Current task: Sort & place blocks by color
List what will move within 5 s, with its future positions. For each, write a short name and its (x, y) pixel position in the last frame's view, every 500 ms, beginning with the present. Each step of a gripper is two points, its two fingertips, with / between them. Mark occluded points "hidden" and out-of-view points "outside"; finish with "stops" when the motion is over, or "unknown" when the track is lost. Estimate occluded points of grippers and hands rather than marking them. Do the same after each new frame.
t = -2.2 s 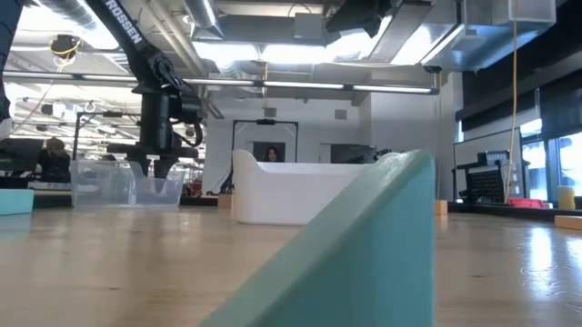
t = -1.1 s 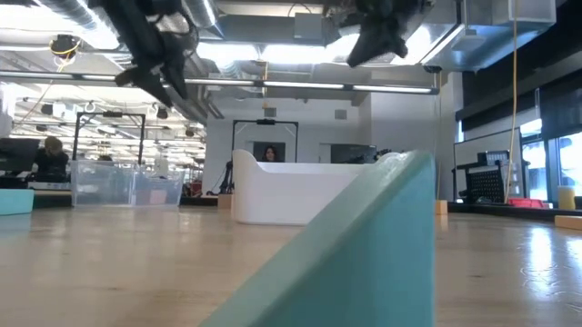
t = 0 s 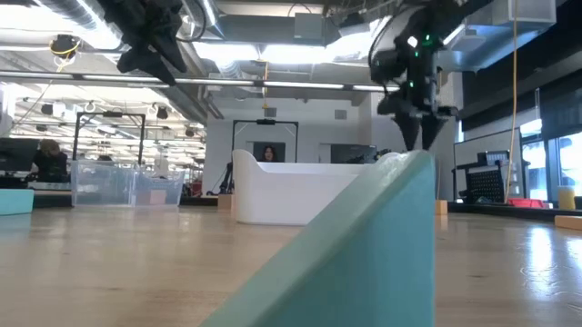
small orange block: (438, 207) (438, 207) (438, 207) (436, 207) (433, 206) hidden (424, 84) hidden hidden hidden hidden
robot's left gripper: (175, 83)/(185, 72) (175, 84)/(185, 72) (175, 84)/(185, 72) (175, 84)/(185, 72) (174, 84)/(183, 73) (163, 90)/(171, 79) (160, 89)/(165, 78) (163, 84)/(164, 71) (166, 84)/(168, 71) stops
robot's right gripper: (408, 150)/(423, 150) (431, 183)/(443, 180) (427, 201)/(437, 197) (431, 210)/(439, 207) (419, 199)/(425, 197) (407, 156)/(412, 156) (407, 85)/(415, 90) outside outside outside outside

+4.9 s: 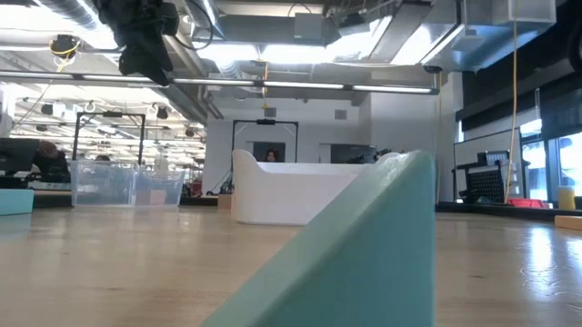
robot's left gripper: (167, 83)/(172, 70) (140, 92)/(147, 78) (36, 90)/(58, 86) (41, 103)/(69, 98) (18, 143)/(52, 142) (28, 162)/(65, 159) (3, 179)/(45, 182) outside/(33, 162) outside/(6, 175) outside outside/(17, 219)
robot's right gripper: outside outside outside/(517, 5) (445, 34)/(465, 42) (433, 44)/(449, 49) (429, 45)/(445, 50) (428, 45)/(442, 50) (416, 40)/(429, 47) (404, 34)/(415, 42) stops

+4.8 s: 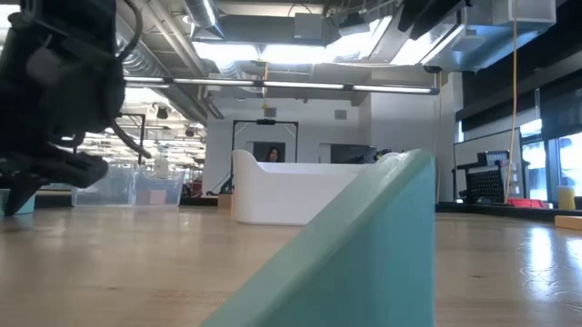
teal rectangular block: (9, 202) (18, 201) (41, 199) (144, 144) (243, 86) (288, 126) hidden hidden hidden hidden hidden
robot's left gripper: outside/(2, 212) outside/(17, 218) (14, 205)/(35, 214) (125, 153)/(136, 154) (228, 97)/(235, 90) (273, 138)/(280, 131) (278, 173)/(287, 168) (277, 153)/(287, 145) (232, 63)/(239, 45) (172, 29)/(176, 13) (156, 23)/(157, 10)
robot's right gripper: (402, 33)/(412, 41) (402, 33)/(412, 41) (402, 33)/(412, 41) (407, 35)/(416, 43) (419, 30)/(421, 42) outside/(397, 20) outside/(396, 20) outside/(398, 21) outside/(403, 9) (371, 14)/(372, 33) (412, 69)/(427, 79)

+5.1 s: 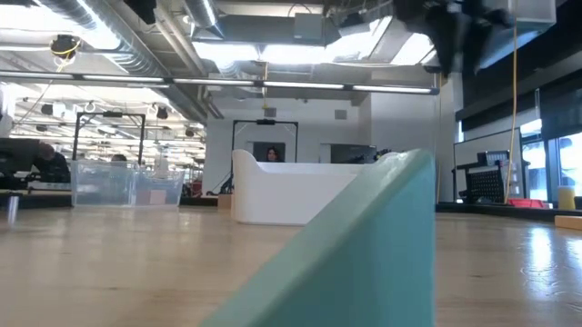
robot's left gripper: (155, 24)/(157, 11) (158, 25)/(159, 13) (162, 34)/(168, 23) (168, 41)/(176, 31) (169, 43)/(176, 34) (180, 47)/(188, 37) (203, 42)/(211, 29) (207, 47)/(216, 35) stops
robot's right gripper: (444, 79)/(463, 82) (539, 113)/(556, 110) (533, 97)/(553, 111) (545, 146)/(580, 153) (540, 117)/(555, 130) outside outside outside (551, 189)/(566, 185) (555, 214)/(575, 205) (571, 231)/outside

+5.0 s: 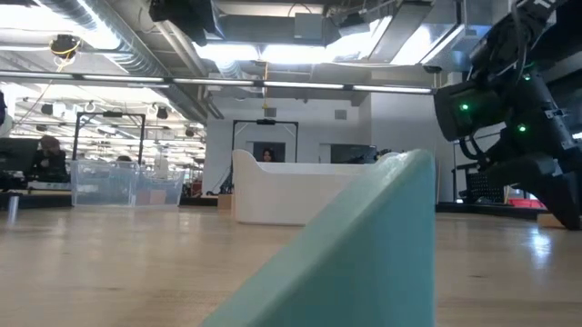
long flat orange block: (567, 222) (540, 222) (540, 222) (499, 210) (504, 106) hidden hidden hidden hidden hidden hidden
robot's left gripper: (207, 46)/(214, 34) (207, 46)/(214, 34) (207, 46)/(214, 34) (206, 45)/(212, 32) (205, 41)/(207, 27) (206, 35)/(204, 19) (231, 9)/outside stops
robot's right gripper: (571, 231)/outside (538, 231)/(557, 226) (537, 232)/(553, 227) (505, 217)/(513, 216) (510, 117)/(516, 123) outside outside outside outside stops

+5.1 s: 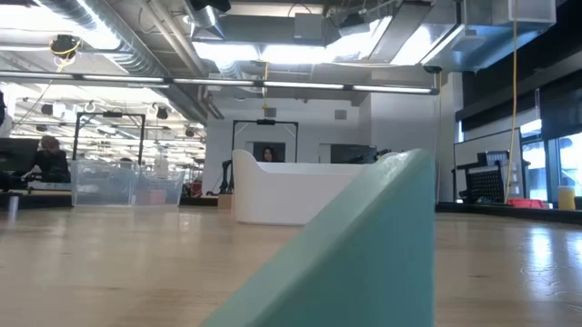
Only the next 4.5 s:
robot's left gripper: (230, 10)/outside (230, 10)/outside (230, 10)/outside (230, 10)/outside (225, 13)/outside (202, 15)/outside (195, 2)/outside (231, 10)/outside (274, 134)/(242, 77) (316, 138)/(308, 51)

